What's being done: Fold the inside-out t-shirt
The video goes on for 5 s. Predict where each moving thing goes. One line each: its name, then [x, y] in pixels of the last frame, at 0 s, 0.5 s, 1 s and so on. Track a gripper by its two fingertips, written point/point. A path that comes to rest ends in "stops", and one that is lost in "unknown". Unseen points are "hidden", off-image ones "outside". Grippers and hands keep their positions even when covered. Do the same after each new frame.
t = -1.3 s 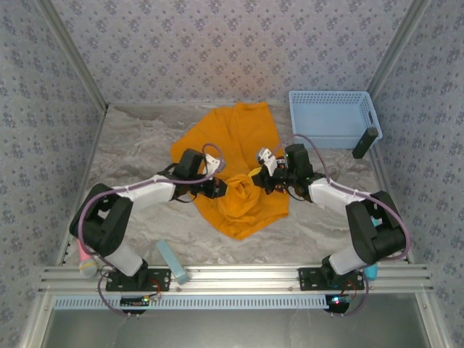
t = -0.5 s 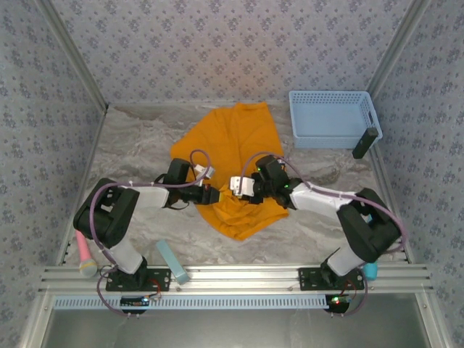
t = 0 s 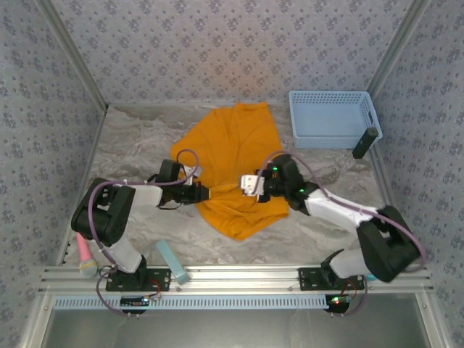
robot's left gripper: [211, 196]/[211, 196] [215, 199]/[222, 199] [226, 183]/[232, 188] [237, 192]/[237, 192] [238, 178]/[238, 178] [226, 184]/[235, 180] [205, 201]/[216, 200] [212, 205]/[222, 206] [210, 205]/[220, 213] [220, 195]/[227, 202] [229, 197]/[229, 197]
robot's right gripper: [242, 185]/[242, 185] [250, 192]/[250, 192] [243, 182]/[243, 181] [242, 185]/[242, 185] [244, 194]/[245, 186] [242, 196]/[245, 183] [238, 210]/[239, 196] [245, 196]/[248, 182] [245, 196]/[248, 182] [246, 196]/[249, 182] [248, 192]/[252, 179]

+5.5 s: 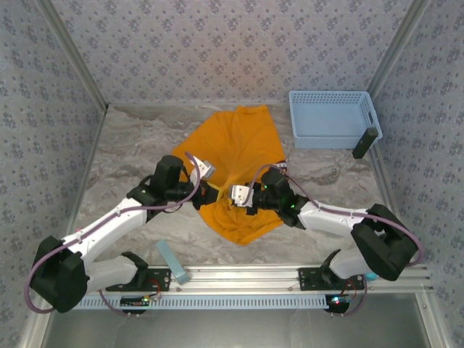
orange t-shirt: [236, 171] [235, 171] [235, 171] [235, 171] [235, 171] [234, 176] [232, 181] [232, 181] [232, 181] [232, 181] [229, 184]
robot's left gripper: [222, 193]/[222, 193] [203, 207]/[208, 211] [216, 203]/[223, 215] [223, 198]/[227, 206] [233, 206]/[234, 210] [229, 201]/[229, 202] [217, 213]/[218, 214] [218, 212]/[218, 212] [219, 212]/[219, 212] [218, 209]/[218, 210] [193, 170]/[194, 171]
robot's right gripper: [228, 198]/[229, 194] [240, 207]/[241, 206] [236, 209]/[236, 208] [236, 212]/[236, 211] [237, 212]/[237, 211] [238, 218]/[239, 200] [233, 124]/[254, 114] [227, 133]/[245, 131] [215, 143]/[227, 143] [224, 143]/[224, 143] [239, 105]/[239, 105]

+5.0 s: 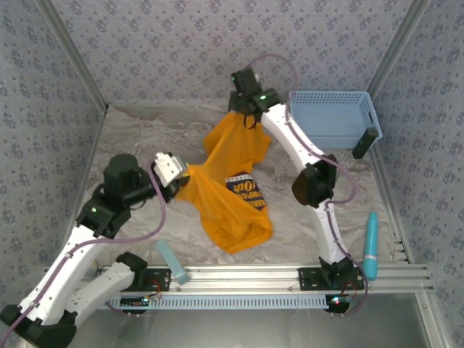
orange t-shirt: [229, 184] [216, 130] [240, 161] [233, 136] [215, 86] [225, 159] [219, 170] [219, 171] [221, 172] [224, 174] [226, 176]
robot's left gripper: [193, 169]/[193, 170] [161, 87]/[161, 88] [157, 90]/[158, 90] [166, 98]/[166, 98] [140, 41]/[141, 42] [208, 210]/[207, 230] [171, 158]/[195, 169] [159, 161]/[175, 157] [145, 156]/[152, 152] [156, 148]/[166, 144] [174, 159]/[181, 157]
robot's right gripper: [239, 104]/[240, 104] [301, 76]/[301, 76] [326, 105]/[327, 106] [291, 104]/[291, 105] [301, 43]/[302, 43] [288, 184]/[296, 188] [285, 173]/[295, 178] [291, 180]/[297, 183] [308, 192]/[309, 193] [316, 199]/[322, 204] [314, 202]/[314, 202]

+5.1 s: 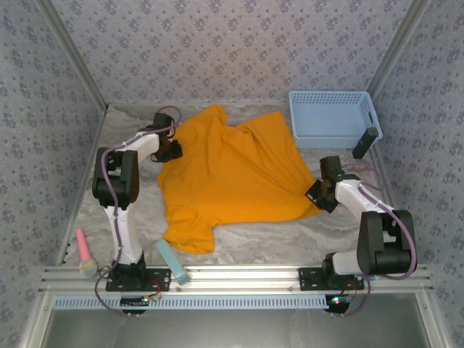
robot's left gripper: [172, 158]/[178, 156] [160, 157]/[166, 154] [160, 152]/[170, 147] [160, 163]/[169, 159] [159, 171]/[169, 167] [158, 179]/[171, 173] [165, 192]/[169, 190] [164, 191]/[171, 188] [161, 177]/[173, 172] [170, 165]/[180, 161] [155, 189]/[166, 183]
robot's right gripper: [315, 202]/[315, 202] [322, 221]/[323, 222] [259, 196]/[271, 197] [177, 226]/[183, 218] [189, 243]/[191, 239] [203, 250]/[207, 240] [210, 246]/[215, 236] [232, 252]/[238, 242] [237, 217]/[248, 209] [272, 187]/[282, 189] [280, 213]/[291, 216]

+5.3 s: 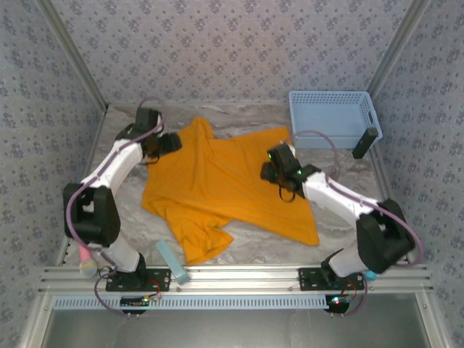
robot's left gripper: [163, 151]/[177, 146] [177, 131]/[188, 129] [169, 158]/[169, 157] [159, 145]/[172, 139] [168, 146]/[174, 142] [188, 127]/[188, 126] [177, 112]/[188, 114] [179, 101]/[194, 100] [194, 121]/[195, 121] [191, 83]/[207, 87] [166, 136]/[186, 132]
robot's right gripper: [266, 171]/[279, 174] [255, 142]/[267, 144] [260, 163]/[269, 165] [261, 166]/[269, 168] [261, 167]/[270, 168] [266, 165]/[274, 167] [264, 165]/[274, 167] stops

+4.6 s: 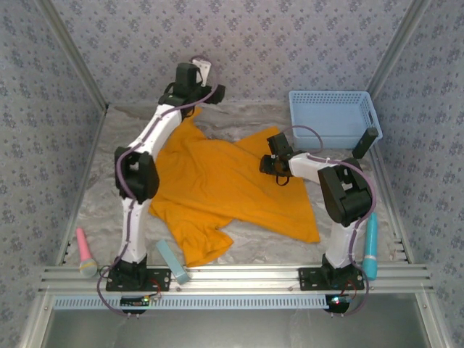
orange t-shirt: [225, 187] [222, 187] [222, 187] [222, 187] [222, 187] [222, 187] [222, 187] [222, 186] [222, 184] [221, 176] [221, 168]
robot's left gripper: [197, 84]/[219, 89] [157, 132]/[176, 127] [163, 123]/[177, 119] [157, 133]/[170, 130] [146, 137]/[157, 133] [160, 134]/[161, 134] [154, 126]/[155, 126] [132, 102]/[141, 102] [155, 155]/[166, 153] [159, 164]/[167, 162] [164, 142]/[175, 140]
robot's right gripper: [264, 167]/[274, 168] [264, 168]/[274, 170] [267, 171]/[276, 172] [267, 170]/[277, 171] [267, 170]/[277, 171] [267, 170]/[277, 171] [267, 169]/[277, 171] [267, 169]/[277, 171] [270, 173]/[283, 175] [271, 192]/[283, 194] [262, 168]/[274, 170]

